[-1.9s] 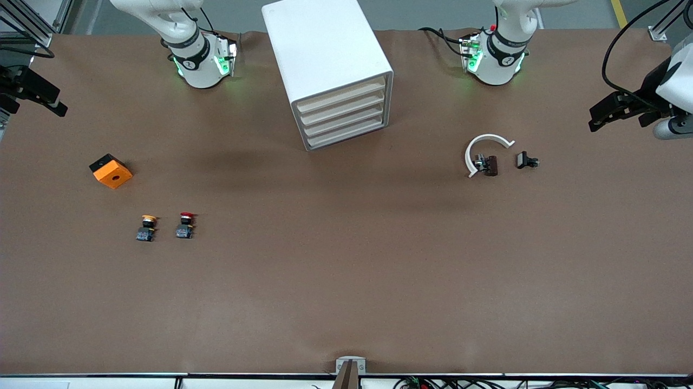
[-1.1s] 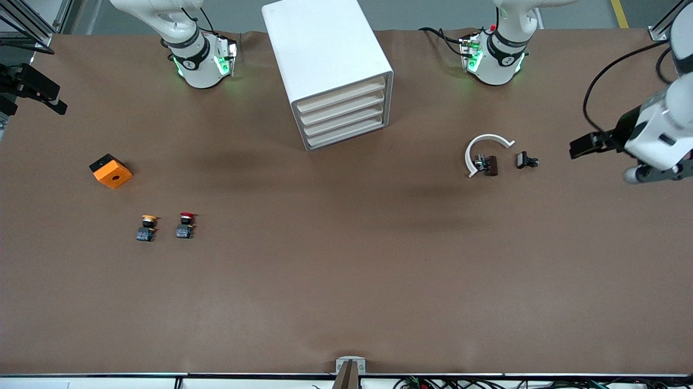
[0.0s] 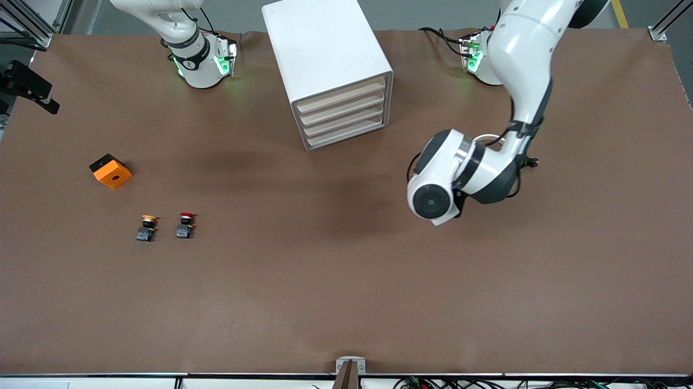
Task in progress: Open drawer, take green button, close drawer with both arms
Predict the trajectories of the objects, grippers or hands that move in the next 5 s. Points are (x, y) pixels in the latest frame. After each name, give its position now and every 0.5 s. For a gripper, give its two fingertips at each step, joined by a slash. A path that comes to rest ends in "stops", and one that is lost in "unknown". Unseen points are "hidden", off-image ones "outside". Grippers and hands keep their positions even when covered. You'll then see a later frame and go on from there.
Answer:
white drawer: (335, 102) (335, 102) (335, 102) (335, 102) (335, 102) (335, 102) (336, 104) (343, 118) (350, 133) (352, 142) (352, 144)
green button: hidden hidden hidden hidden hidden hidden hidden (366, 120) (373, 135) (374, 144) (374, 147)
robot's left gripper: (421, 192)/(428, 163) (383, 181)/(383, 154) (361, 164)/(358, 140) (346, 149)/(342, 131) (338, 133)/(336, 122) (335, 122)/(333, 116) (337, 124)/(336, 122) (345, 143)/(345, 141) (351, 160)/(350, 158) (350, 178)/(350, 164) (372, 199)/(373, 173)
robot's right gripper: (8, 111)/(56, 110) (13, 117)/(60, 117) (30, 135)/(75, 135) (52, 157)/(94, 156) (47, 157)/(90, 157) (41, 162)/(86, 162) (54, 160)/(98, 167) (96, 152)/(136, 168) (162, 150)/(195, 171) (226, 138)/(253, 164) (296, 137)/(318, 162)

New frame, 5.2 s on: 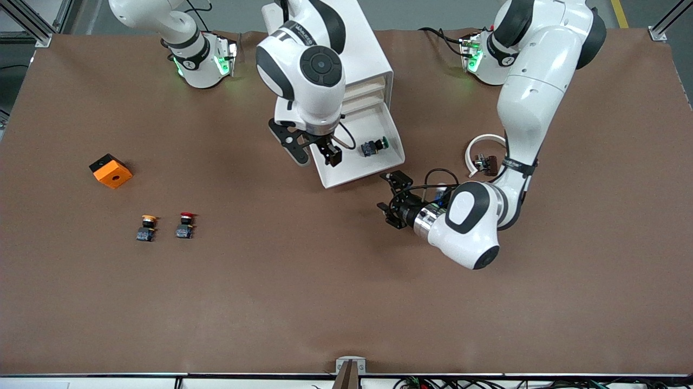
green button: (374, 147) (374, 147) (374, 147) (374, 147) (374, 147) (374, 147) (379, 150) (372, 165) (333, 189) (275, 210) (234, 221)
robot's left gripper: (380, 203)/(382, 176) (409, 214)/(417, 185) (431, 223)/(449, 197) (446, 227)/(466, 202) (449, 219)/(476, 198) (455, 212)/(486, 194) (449, 211)/(479, 195) (420, 217)/(449, 204) (396, 204)/(424, 195) (375, 185)/(404, 182) (369, 182)/(397, 179)
robot's right gripper: (308, 136)/(329, 161) (333, 134)/(349, 160) (346, 137)/(360, 162) (355, 138)/(368, 162) (358, 139)/(371, 162) (363, 147)/(371, 161) (370, 149)/(376, 159) (362, 164)/(371, 173) (320, 190)/(333, 197) (256, 218)/(270, 223) (225, 233)/(238, 236)

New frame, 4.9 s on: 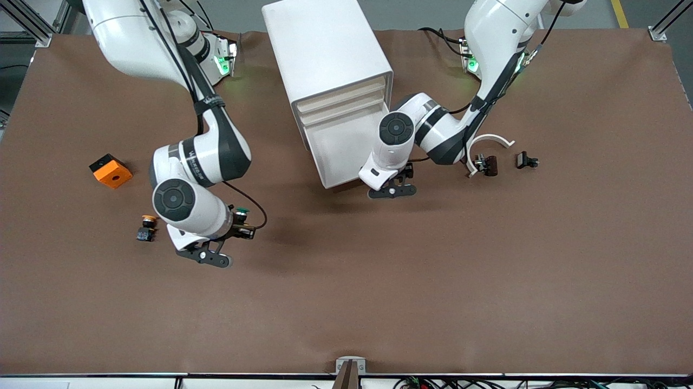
white drawer: (352, 144) (347, 136) (340, 115) (335, 103) stops
green button: (239, 219) (219, 224) (215, 223) (213, 223) (219, 222) (225, 220) stops
robot's left gripper: (370, 182)/(398, 180) (360, 174)/(387, 169) (341, 153)/(367, 148) (330, 137)/(355, 130) (338, 161)/(363, 151) (403, 209)/(431, 192) (470, 216)/(504, 202) (533, 195)/(573, 184) (600, 153)/(646, 144) (599, 132)/(643, 124) (592, 131)/(637, 123)
robot's right gripper: (231, 231)/(245, 235) (211, 233)/(224, 236) (205, 232)/(217, 234) (204, 232)/(216, 234) (211, 231)/(223, 232) (216, 229)/(228, 230) (218, 228)/(230, 229) (204, 227)/(232, 231) (164, 221)/(197, 225) (97, 203)/(133, 205) (55, 179)/(98, 181)

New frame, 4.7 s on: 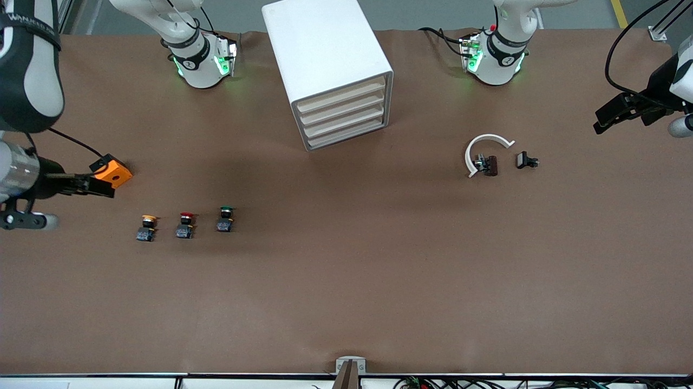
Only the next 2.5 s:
robot's left gripper: (597, 131)/(641, 123) (590, 130)/(635, 123) (584, 129)/(629, 124) (583, 119)/(629, 115) (581, 118)/(627, 114) (580, 132)/(625, 127)
robot's right gripper: (74, 192)/(113, 194) (57, 176)/(100, 177) (51, 168)/(96, 168) (34, 155)/(81, 157) (18, 140)/(66, 142) (13, 134)/(62, 133)

